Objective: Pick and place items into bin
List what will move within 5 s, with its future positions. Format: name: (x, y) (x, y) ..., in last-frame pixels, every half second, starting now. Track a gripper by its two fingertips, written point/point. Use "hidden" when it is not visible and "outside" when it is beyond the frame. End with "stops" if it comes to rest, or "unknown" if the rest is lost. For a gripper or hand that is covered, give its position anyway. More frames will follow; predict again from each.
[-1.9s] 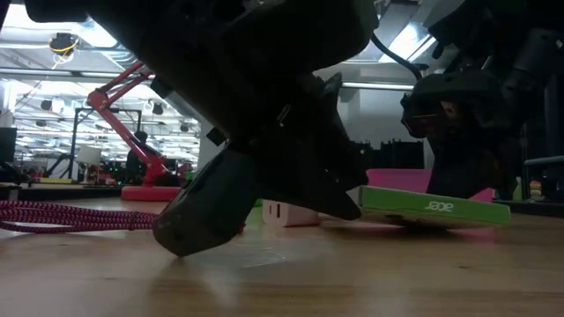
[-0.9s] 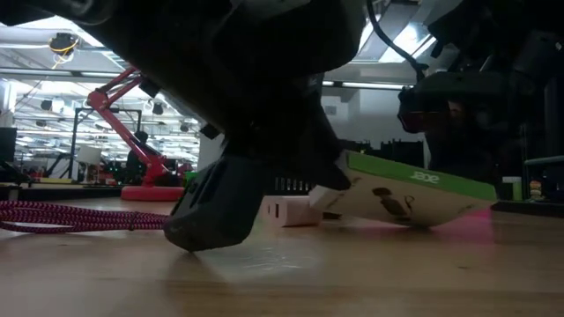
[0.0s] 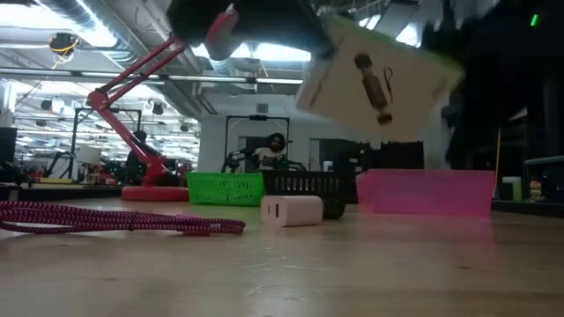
white and green Acer box: (377, 77) (323, 20) (309, 44) (292, 59) (279, 42) (279, 50) (279, 54) (312, 64) (347, 81) (383, 108) (403, 133)
robot's left gripper: (327, 46)/(327, 49) (270, 3)/(270, 2) (247, 29)/(246, 28) (248, 49)/(246, 47) (233, 35)/(232, 33) (237, 42)/(235, 40) (241, 50)/(235, 44) (208, 57)/(203, 52) (198, 70)/(198, 70) stops
robot's right gripper: (451, 169)/(451, 169) (426, 101)/(426, 101) (383, 67)/(383, 67) (349, 60)/(350, 62) (321, 48)/(323, 60) (313, 49)/(316, 56) (314, 54)/(314, 54) (324, 41)/(324, 41) (371, 73)/(372, 73) (409, 103)/(410, 103) (425, 120)/(426, 121)

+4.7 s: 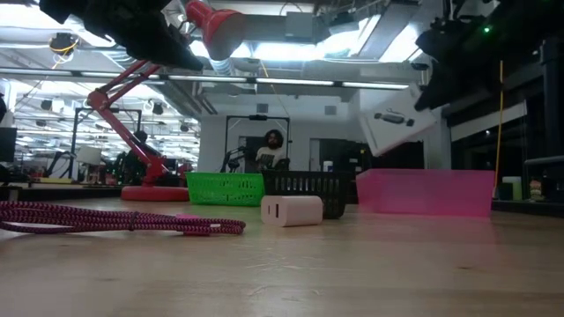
white and green Acer box: (397, 120) (407, 142) (406, 154) (406, 166) (404, 182) (406, 185) (416, 194) stops
robot's left gripper: (199, 68)/(199, 68) (199, 68)/(199, 68) (200, 68)/(200, 68) (200, 68)/(200, 68) (200, 68)/(200, 68) (200, 68)/(200, 68) (200, 68)/(199, 68) (202, 64)/(202, 64) (200, 57)/(200, 56) (200, 29)/(200, 28) (205, 46)/(204, 46)
robot's right gripper: (419, 109)/(419, 109) (428, 127)/(428, 128) (426, 135)/(427, 135) (423, 153)/(425, 154) (424, 164)/(430, 165) (424, 164)/(430, 165) (424, 156)/(424, 156) (385, 119)/(385, 119) (363, 68)/(363, 68) (369, 60)/(369, 60) (378, 63)/(378, 64)

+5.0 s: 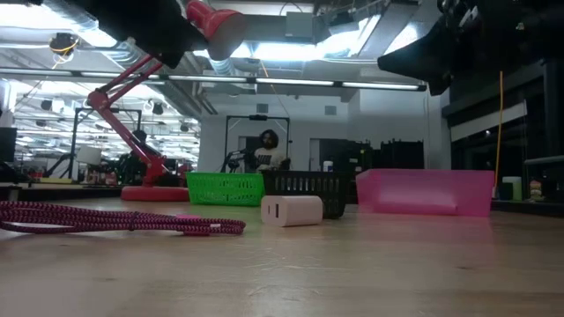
pink braided cable: (110, 220) (110, 220) (110, 220) (110, 220) (110, 220) (111, 224) (109, 225) (91, 220) (139, 100) (156, 95) (172, 89)
robot's left gripper: (205, 46)/(204, 46) (167, 68)/(167, 68) (146, 113)/(145, 113) (151, 126)/(143, 122) (144, 157)/(126, 154) (109, 225)/(82, 232) (85, 233)/(71, 236) (65, 223)/(64, 223) (108, 117)/(108, 117) (145, 62)/(144, 62) (162, 93)/(162, 93)
robot's right gripper: (378, 63)/(378, 64) (378, 64)/(378, 64) (378, 64)/(378, 64) (378, 63)/(378, 64) (381, 81)/(381, 81) (383, 87)/(383, 87) (383, 87)/(383, 87) (383, 87)/(383, 87) (384, 92)/(384, 92) (384, 94)/(384, 94) (384, 99)/(384, 99)

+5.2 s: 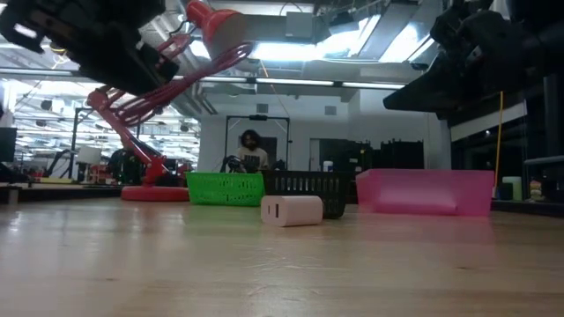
pink braided cable: (179, 86) (204, 104) (216, 120) (220, 130) (228, 142) (230, 159) (227, 181) (226, 193) stops
robot's left gripper: (165, 101)/(165, 101) (191, 116)/(191, 116) (207, 131)/(207, 131) (206, 135)/(206, 135) (213, 139)/(213, 139) (219, 162)/(219, 162) (214, 170)/(214, 170) (220, 166)/(219, 168) (234, 139)/(234, 140) (231, 69)/(231, 69) (206, 72)/(206, 72)
robot's right gripper: (384, 105)/(384, 105) (372, 100)/(372, 100) (365, 103)/(365, 103) (360, 101)/(360, 101) (358, 87)/(358, 87) (358, 86)/(358, 86) (358, 86)/(358, 86) (358, 86)/(358, 86) (359, 97)/(359, 97) (354, 62)/(354, 62) (322, 61)/(322, 61)

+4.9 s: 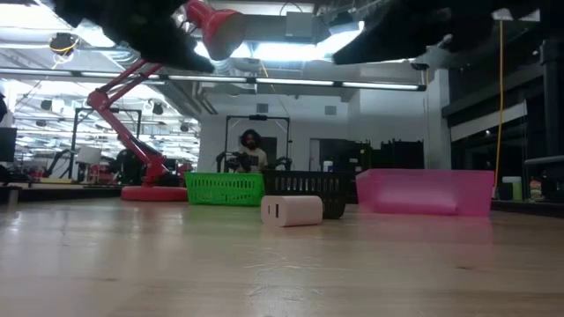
pale pink USB charger: (292, 211) (292, 211) (292, 211) (292, 211) (297, 209) (303, 207) (308, 205) (312, 205) (314, 203) (310, 181) (297, 129)
robot's left gripper: (213, 70)/(213, 70) (181, 74)/(181, 74) (170, 68)/(170, 68) (168, 67)/(168, 67) (167, 70)/(167, 70) (166, 71)/(166, 71) (166, 71)/(166, 71) (166, 71)/(166, 71) (166, 71)/(166, 71) (165, 72)/(165, 72) (164, 76)/(163, 76)
robot's right gripper: (337, 60)/(337, 60) (281, 70)/(281, 70) (270, 101)/(264, 101) (287, 165)/(274, 155) (294, 190)/(278, 177) (292, 197)/(276, 187) (299, 224)/(283, 211) (302, 224)/(287, 212) (303, 223)/(291, 215) (305, 223)/(297, 217) (280, 147)/(275, 147)

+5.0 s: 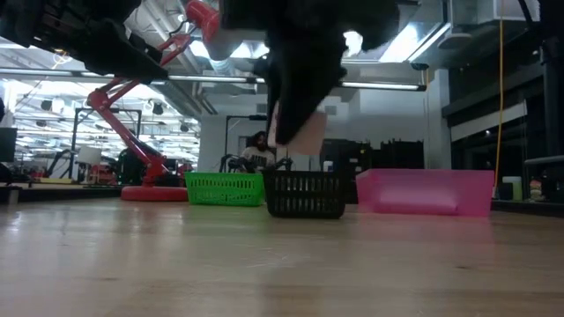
pale pink USB charger: (297, 129) (278, 92) (264, 94) (292, 76) (316, 65) (319, 68) (316, 84) (310, 117) (304, 155) (297, 193) (295, 201)
robot's right gripper: (280, 147)/(275, 147) (255, 92)/(251, 95) (240, 102)/(239, 105) (257, 68)/(256, 72) (298, 42)/(296, 46) (300, 50)/(301, 53) (301, 59)/(303, 61) (281, 115)/(283, 116) (279, 155)/(282, 155) (282, 162)/(287, 161) (280, 132)/(284, 132)

